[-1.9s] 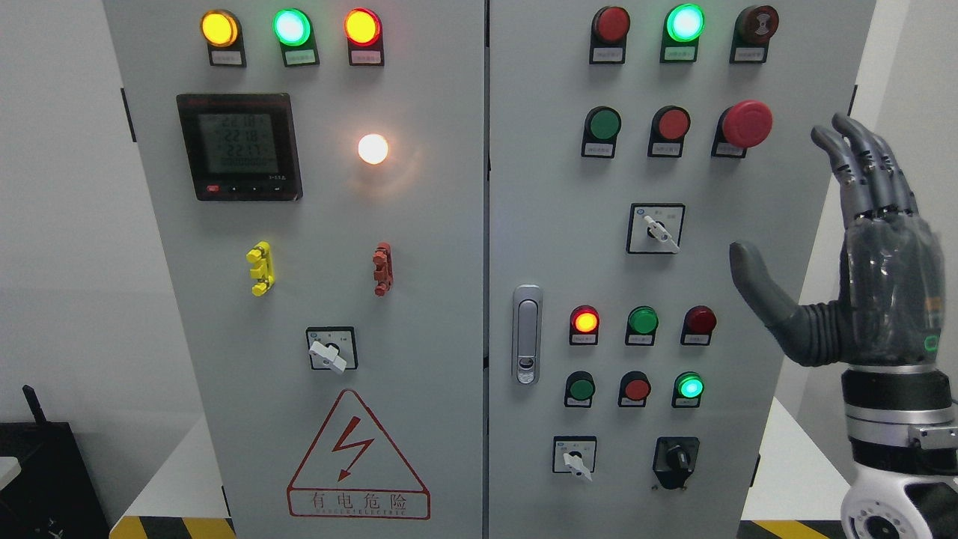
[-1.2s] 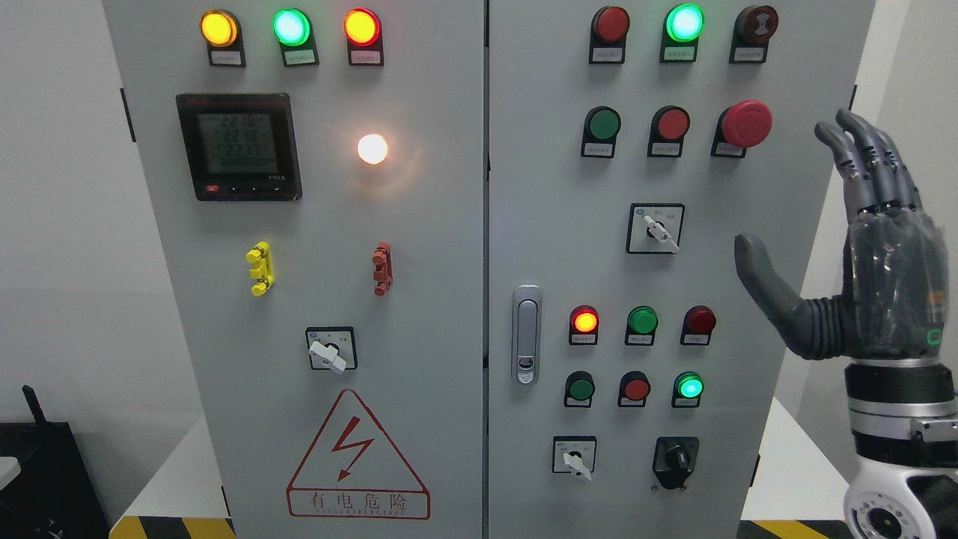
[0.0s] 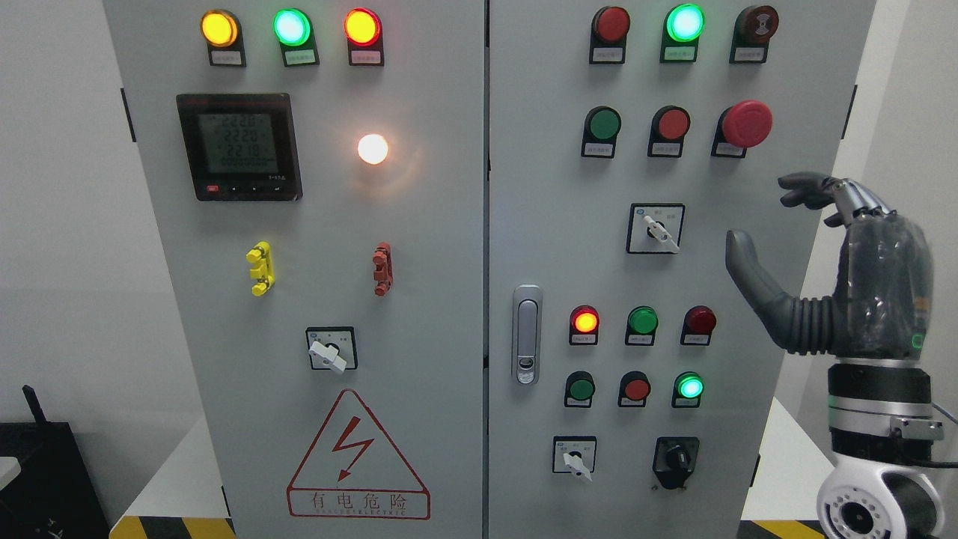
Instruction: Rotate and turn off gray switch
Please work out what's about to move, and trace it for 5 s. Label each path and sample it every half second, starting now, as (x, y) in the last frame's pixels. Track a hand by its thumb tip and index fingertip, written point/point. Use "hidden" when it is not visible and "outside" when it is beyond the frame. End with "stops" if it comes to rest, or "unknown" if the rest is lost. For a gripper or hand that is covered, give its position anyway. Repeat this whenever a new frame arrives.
gray five-fingered robot hand: (735, 234)/(780, 181) (723, 243)/(764, 213) (709, 253)/(750, 235) (695, 252)/(735, 240) (680, 247)/(719, 240) (662, 239)/(700, 240) (658, 237)/(695, 238) (659, 238)/(696, 236) (658, 238)/(696, 235) (655, 235)/(691, 237) (645, 236)/(680, 239)

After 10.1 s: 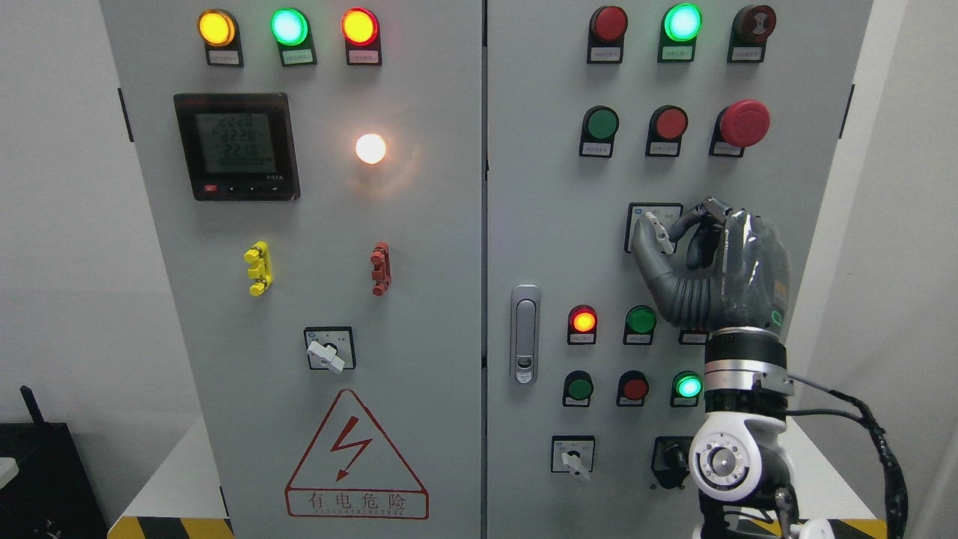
gray five-fingered robot hand: (642, 220)/(669, 235) (645, 219)/(671, 237) (645, 219)/(671, 238) (653, 214)/(669, 246) (653, 214)/(669, 247) (648, 217)/(669, 248) (644, 219)/(669, 248) (639, 222)/(669, 249) (652, 234)/(684, 265) (659, 301)/(687, 290) (667, 369)/(695, 303)

